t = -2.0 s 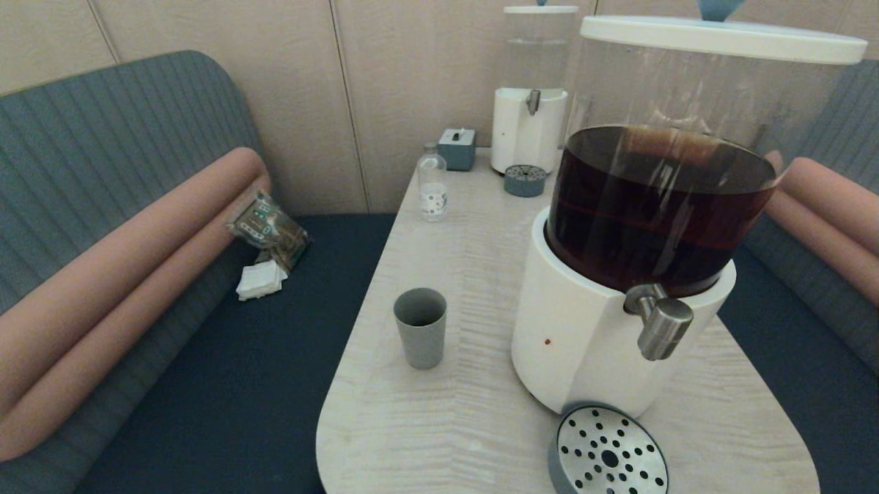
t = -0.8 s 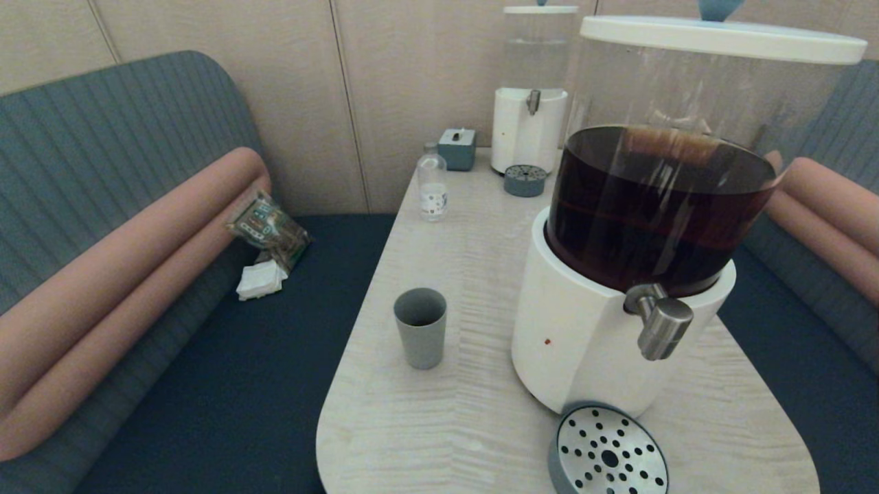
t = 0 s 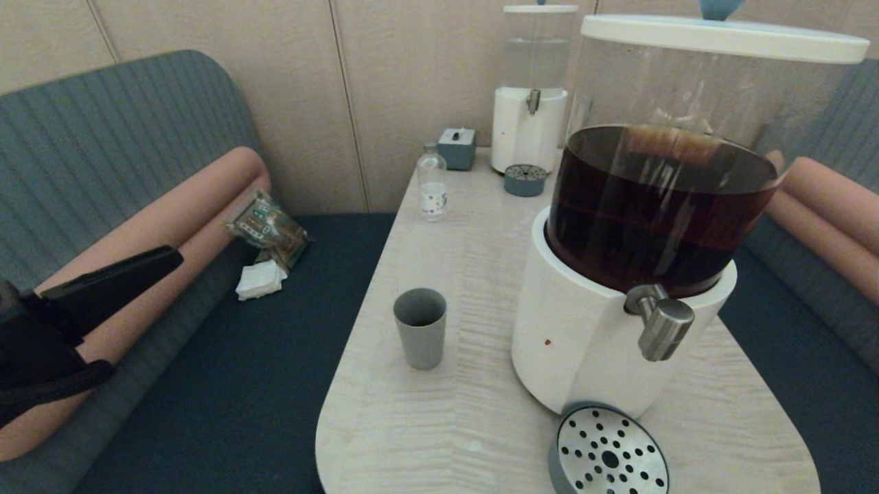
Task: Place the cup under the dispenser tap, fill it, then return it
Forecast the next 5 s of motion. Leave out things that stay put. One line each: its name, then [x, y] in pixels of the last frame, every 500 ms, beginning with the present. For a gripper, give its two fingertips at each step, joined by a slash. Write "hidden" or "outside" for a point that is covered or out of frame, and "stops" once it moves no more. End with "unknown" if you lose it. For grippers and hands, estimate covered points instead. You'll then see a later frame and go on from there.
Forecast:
robot's left gripper: [168, 249]/[169, 249] [256, 335]/[256, 336] [296, 338]/[296, 339] [318, 335]/[319, 336] [326, 326]/[339, 348] [347, 309]/[365, 345] [359, 303]/[379, 343] [369, 300]/[390, 340] [388, 301]/[408, 344] [402, 300]/[421, 343] [415, 299]/[434, 342]

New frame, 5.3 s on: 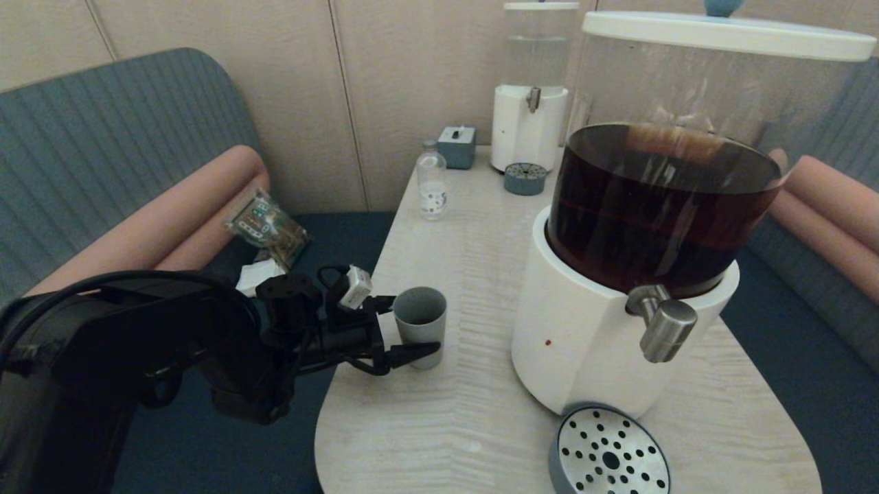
grey cup: [420, 327] [419, 323] [418, 321] [412, 324] [408, 336] [429, 368] [478, 372] [518, 382] [557, 392] [593, 403] [606, 413]
robot's left gripper: [418, 297]/[437, 341] [424, 298]/[443, 339] [427, 306]/[439, 332] [421, 305]/[434, 332] [423, 317]/[435, 354] [450, 344]/[461, 400] [494, 346]/[510, 403] [556, 357]/[578, 415] [583, 370]/[607, 425] [593, 379]/[617, 432] [606, 388]/[631, 441]

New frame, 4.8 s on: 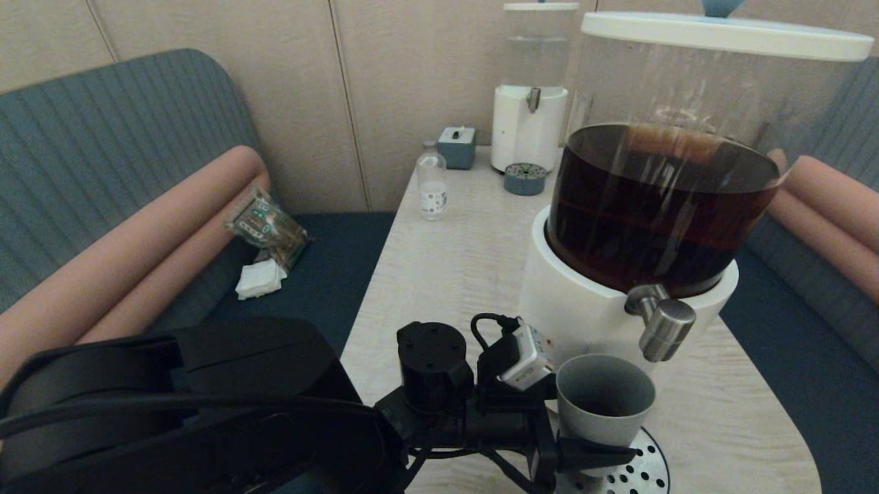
grey cup: [603, 409] [611, 419] [614, 423] [617, 421] [619, 421] [621, 421] stops
robot's left gripper: [602, 385]/[626, 439] [612, 394]/[637, 448] [613, 396]/[638, 450] [614, 395]/[638, 448] [614, 396]/[638, 448] [613, 398]/[637, 449] [610, 397]/[637, 456] [605, 391]/[641, 467] [594, 397]/[634, 485] [586, 400]/[628, 493] [566, 398]/[607, 489]

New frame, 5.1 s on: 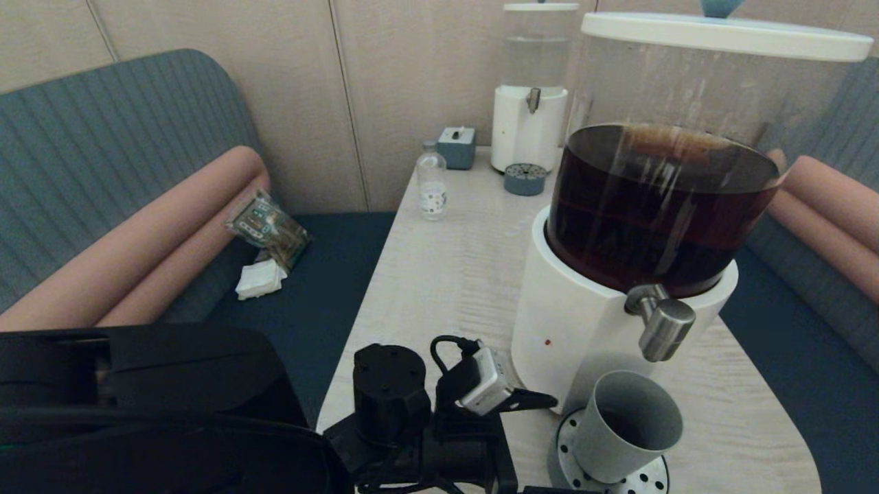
robot's left gripper: [553, 396]/[595, 486] [489, 377]/[530, 460] [331, 292]/[376, 334] [231, 253]/[283, 278] [186, 198]/[188, 199] [52, 169]/[54, 168] outside outside outside outside outside

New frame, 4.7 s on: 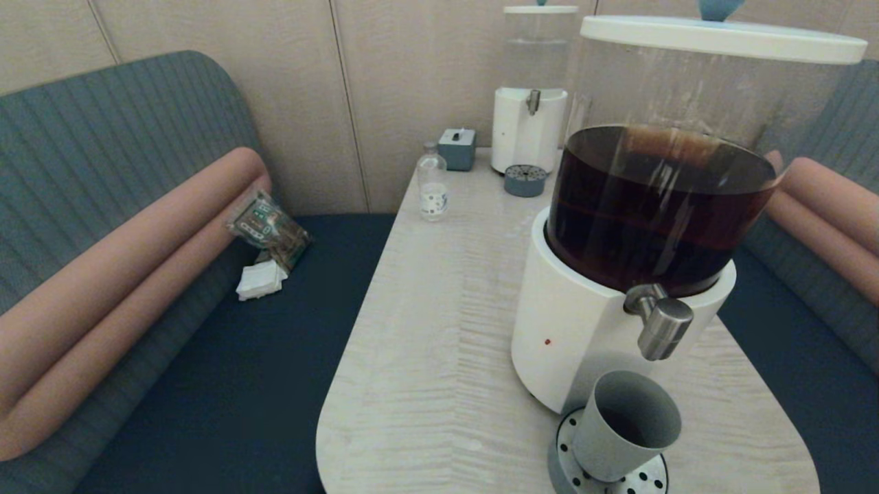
robot's right gripper: outside outside outside outside outside outside [837, 296]/[838, 295] [770, 306]/[771, 306] [733, 309]/[734, 309] [696, 298]/[697, 298] [678, 299]/[679, 298]

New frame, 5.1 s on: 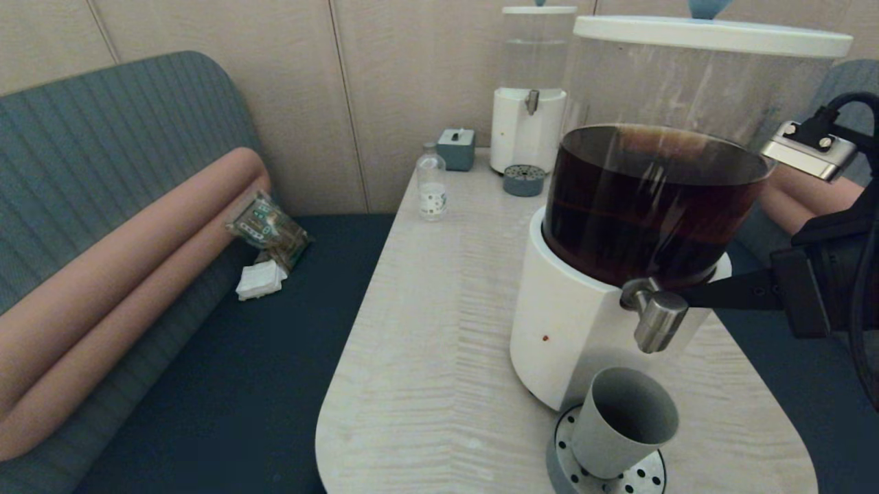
robot's right gripper: [677, 299]/[678, 298] [676, 308]/[677, 308] [681, 313]/[682, 312] [673, 304]/[673, 304] [664, 306]/[665, 305] [652, 313]/[653, 312] [646, 301]/[647, 300] [644, 296]/[645, 295] [645, 296]/[646, 295] [644, 299]/[645, 298] [665, 282]/[665, 281]

